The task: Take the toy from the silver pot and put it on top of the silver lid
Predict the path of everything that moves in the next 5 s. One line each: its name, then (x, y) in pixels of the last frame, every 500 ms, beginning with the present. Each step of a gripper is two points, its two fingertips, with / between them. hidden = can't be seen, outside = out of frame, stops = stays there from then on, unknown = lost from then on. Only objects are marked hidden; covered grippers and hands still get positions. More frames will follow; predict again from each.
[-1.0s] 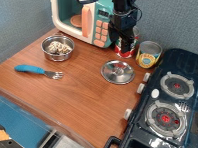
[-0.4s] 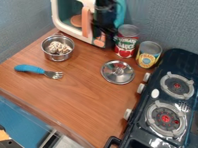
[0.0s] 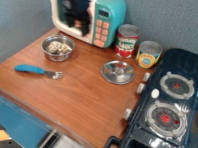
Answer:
spotted plush toy: (59, 49) (59, 49) (59, 49) (60, 48) (60, 42) (60, 35) (77, 35) (107, 45) (110, 57) (111, 61) (112, 62)
black robot gripper: (85, 36)/(71, 27) (74, 42)/(62, 32) (62, 49)/(52, 38) (60, 52)/(53, 44) (60, 47)/(54, 40) (59, 40)/(54, 33) (76, 39)/(71, 32) (104, 50)/(98, 42) (107, 62)/(102, 54) (111, 67)/(103, 57) (113, 65)/(104, 54)

